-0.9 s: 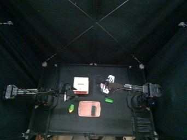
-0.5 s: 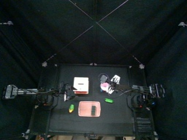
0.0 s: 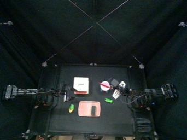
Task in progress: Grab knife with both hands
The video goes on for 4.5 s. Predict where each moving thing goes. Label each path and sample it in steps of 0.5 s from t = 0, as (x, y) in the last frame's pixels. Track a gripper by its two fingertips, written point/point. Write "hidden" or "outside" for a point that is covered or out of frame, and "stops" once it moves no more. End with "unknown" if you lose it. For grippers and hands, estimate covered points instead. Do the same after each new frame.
red plastic knife: (106, 86) (102, 92) (101, 93) (100, 93) (100, 93) (100, 96) (99, 97) stops
robot's left gripper: (77, 91)/(77, 98) (79, 92)/(79, 99) (81, 91)/(82, 97) (75, 93)/(78, 99) (85, 92)/(85, 99) (87, 89)/(88, 96) (87, 93)/(87, 100) (89, 94)/(88, 102) stops
robot's right gripper: (111, 89)/(111, 88) (109, 93)/(109, 92) (107, 94)/(107, 94) (106, 94)/(106, 93) (107, 94)/(107, 94) (107, 98)/(107, 97) stops

